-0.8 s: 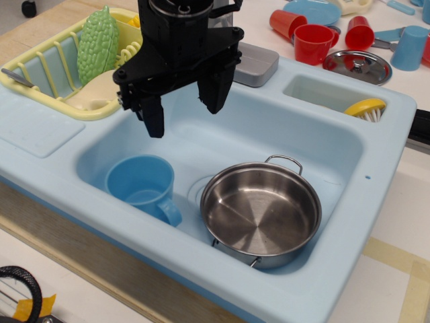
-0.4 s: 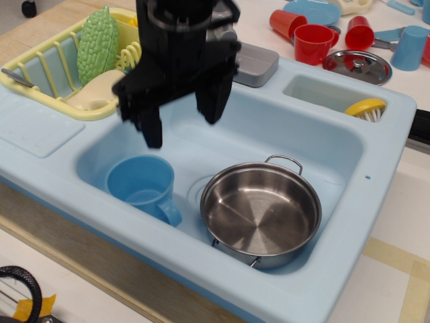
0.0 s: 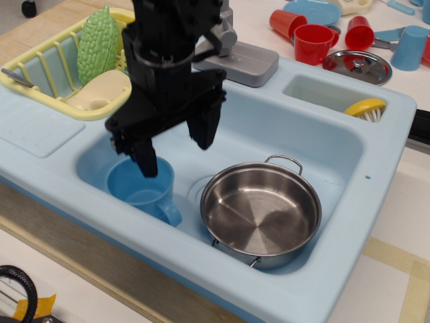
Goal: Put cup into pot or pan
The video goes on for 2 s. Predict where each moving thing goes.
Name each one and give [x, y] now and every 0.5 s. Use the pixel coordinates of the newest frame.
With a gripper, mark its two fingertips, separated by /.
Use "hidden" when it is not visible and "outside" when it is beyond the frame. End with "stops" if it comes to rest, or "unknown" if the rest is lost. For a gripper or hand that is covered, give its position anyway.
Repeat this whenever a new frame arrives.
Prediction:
blue plastic cup: [143, 190] [145, 189] [146, 188] [172, 160] [198, 133]
black robot gripper: [150, 176]/[204, 148] [157, 180]/[195, 161] [164, 185]/[185, 175] [193, 159]/[208, 155] [220, 133]/[234, 130]

